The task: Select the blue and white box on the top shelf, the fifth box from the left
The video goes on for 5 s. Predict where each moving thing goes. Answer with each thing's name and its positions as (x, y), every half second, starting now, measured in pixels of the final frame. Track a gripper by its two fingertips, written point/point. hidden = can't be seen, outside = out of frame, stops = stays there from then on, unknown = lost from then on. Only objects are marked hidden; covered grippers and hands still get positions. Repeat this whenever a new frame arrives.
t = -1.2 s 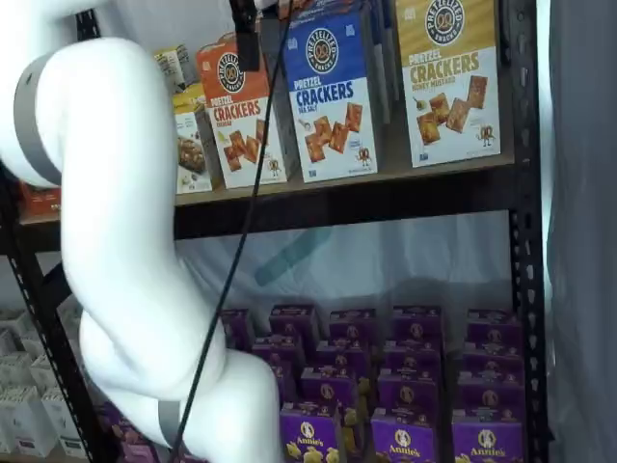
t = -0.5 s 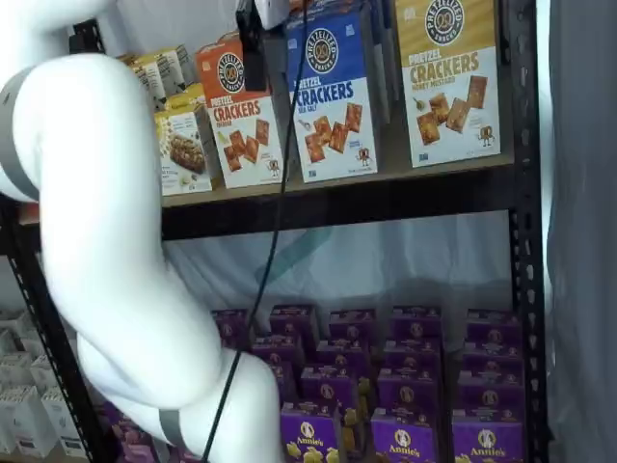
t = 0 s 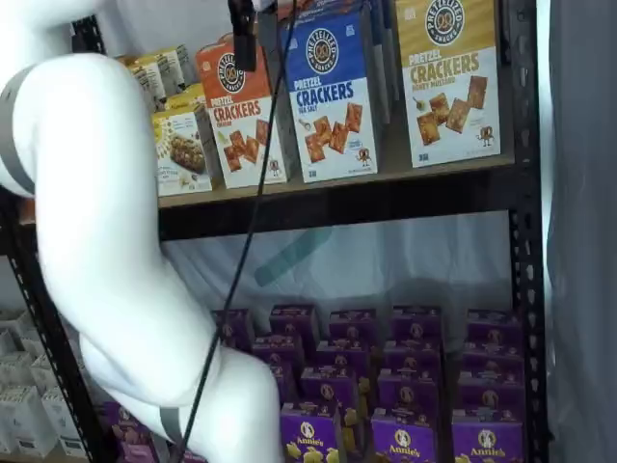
robot gripper: (246, 69)/(270, 57) (246, 49)/(270, 38) (257, 39)/(280, 29) (277, 35)/(296, 25) (294, 40)/(310, 29) (304, 46)/(319, 34) (311, 50)/(324, 37) (317, 54)/(329, 41) (317, 60)/(326, 49) (316, 63)/(323, 56) (313, 64)/(319, 57)

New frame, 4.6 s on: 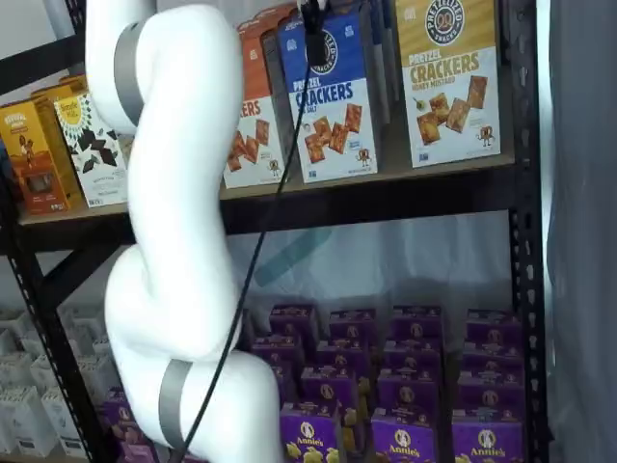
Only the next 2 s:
blue and white pretzel cracker box: (333, 94) (328, 95) (324, 97) (314, 106) (301, 121)
robot gripper: (316, 64)/(322, 57) (313, 64)/(319, 57) (309, 64)/(316, 58) (299, 73)/(306, 66) (285, 87)/(293, 79)

